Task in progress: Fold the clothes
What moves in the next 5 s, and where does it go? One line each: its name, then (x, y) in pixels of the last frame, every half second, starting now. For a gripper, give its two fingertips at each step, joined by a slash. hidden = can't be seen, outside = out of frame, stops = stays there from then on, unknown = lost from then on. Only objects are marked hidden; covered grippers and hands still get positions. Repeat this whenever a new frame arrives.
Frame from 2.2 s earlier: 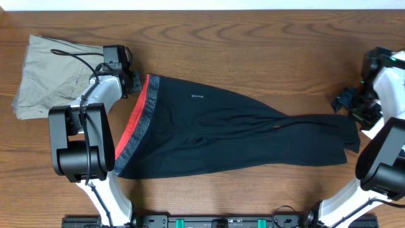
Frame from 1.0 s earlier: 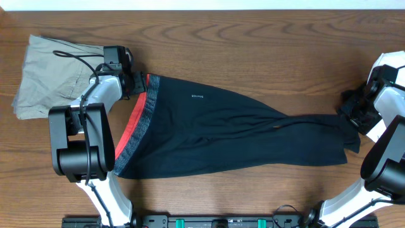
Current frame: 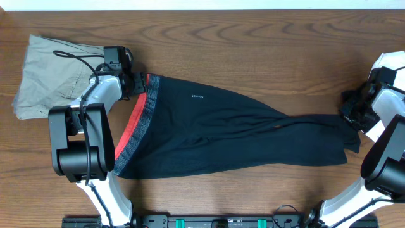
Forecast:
robot's left gripper: (124, 90)/(142, 85) (122, 90)/(144, 86) (127, 87)/(147, 83) (132, 76)/(152, 73) (138, 77)/(157, 75) (140, 81)/(159, 78) (143, 81)/(157, 80) (149, 80)/(150, 80) stops
robot's right gripper: (347, 120)/(352, 125) (348, 121)/(349, 123) (346, 119)/(355, 127) (346, 118)/(356, 127) (345, 118)/(357, 128) (346, 118)/(357, 128) (345, 118)/(357, 128) (347, 111)/(370, 133) (354, 109)/(368, 125) (355, 109)/(367, 122) (347, 112)/(358, 125)

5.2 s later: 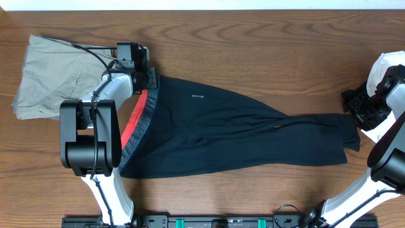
dark leggings with red waistband: (219, 133) (219, 131) (218, 124) (216, 112) (214, 111) (211, 110) (210, 109) (210, 109) (210, 110) (211, 110) (212, 113)
robot's left gripper: (149, 80)/(150, 80) (149, 79)/(150, 79) (147, 62)/(148, 62) (133, 47)/(133, 47) (124, 40)/(125, 40) (124, 46)/(125, 46) (124, 47)/(125, 47) stops
robot's right gripper: (347, 112)/(358, 125) (352, 118)/(352, 118) (352, 96)/(352, 96) (338, 67)/(338, 67) (343, 65)/(343, 65) (340, 84)/(355, 99) (339, 80)/(351, 94) (321, 93)/(330, 104) (325, 91)/(330, 97) (327, 97)/(327, 97) (340, 113)/(341, 114)

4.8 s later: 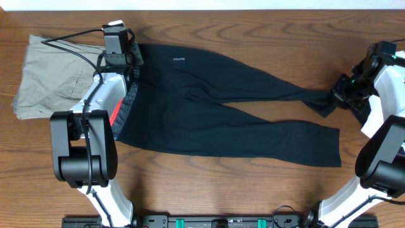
robot's right gripper: (330, 103)/(331, 104) (345, 104)/(361, 116) (336, 87)/(352, 100) (323, 93)/(332, 102) (311, 97)/(320, 105) (313, 98)/(324, 107) (313, 105)/(325, 112) (319, 118)/(319, 118) (332, 102)/(351, 112) (334, 116)/(345, 124) (332, 115)/(342, 123)

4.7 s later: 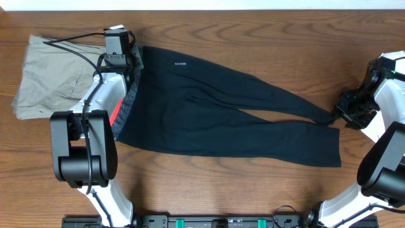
robot's left gripper: (121, 56)/(130, 54) (121, 56)/(130, 54) (121, 56)/(130, 54) (121, 56)/(130, 54) (121, 57)/(130, 55) (121, 58)/(130, 56) (119, 62)/(133, 58) (107, 55)/(124, 50) (109, 66)/(126, 62) stops
robot's right gripper: (334, 115)/(345, 124) (332, 114)/(340, 121) (332, 113)/(339, 120) (332, 114)/(337, 119) (342, 102)/(342, 102) (350, 78)/(352, 80) (332, 107)/(342, 114) (341, 95)/(352, 103) (351, 94)/(351, 94) (354, 107)/(354, 107) (363, 104)/(363, 104)

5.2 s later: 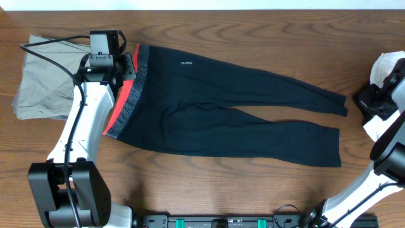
robot's left gripper: (109, 69)/(126, 65) (109, 69)/(126, 65) (109, 71)/(126, 67) (109, 71)/(126, 67) (109, 71)/(126, 67) (109, 71)/(126, 67) (109, 71)/(126, 67) (109, 71)/(126, 67) (104, 72)/(132, 66) (97, 80)/(128, 74) (91, 120)/(124, 106)
robot's right gripper: (368, 109)/(368, 109) (351, 87)/(362, 95) (335, 88)/(346, 94) (333, 94)/(345, 99) (335, 97)/(344, 100) (338, 97)/(339, 97) (344, 86)/(344, 86) (348, 81)/(349, 81) (345, 67)/(365, 79) (366, 37)/(397, 56) (322, 74)/(359, 89)

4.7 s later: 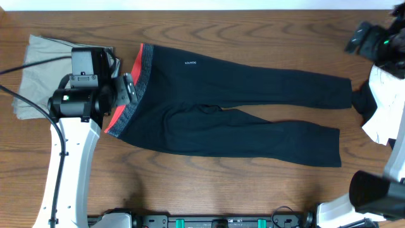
robot's left gripper: (98, 97)/(129, 89) (80, 129)/(110, 109) (90, 144)/(116, 122) (98, 144)/(121, 124) (101, 142)/(118, 126) (101, 136)/(109, 128) (103, 137)/(112, 128) (105, 135)/(110, 129) (107, 132)/(108, 132) stops
robot's right gripper: (346, 44)/(381, 62) (317, 89)/(351, 105) (304, 114)/(334, 133) (288, 124)/(315, 141) (279, 131)/(307, 147) (278, 129)/(306, 144) (278, 128)/(306, 144) (278, 128)/(306, 143) (278, 127)/(305, 142) (299, 136)/(327, 157) (329, 142)/(352, 169)

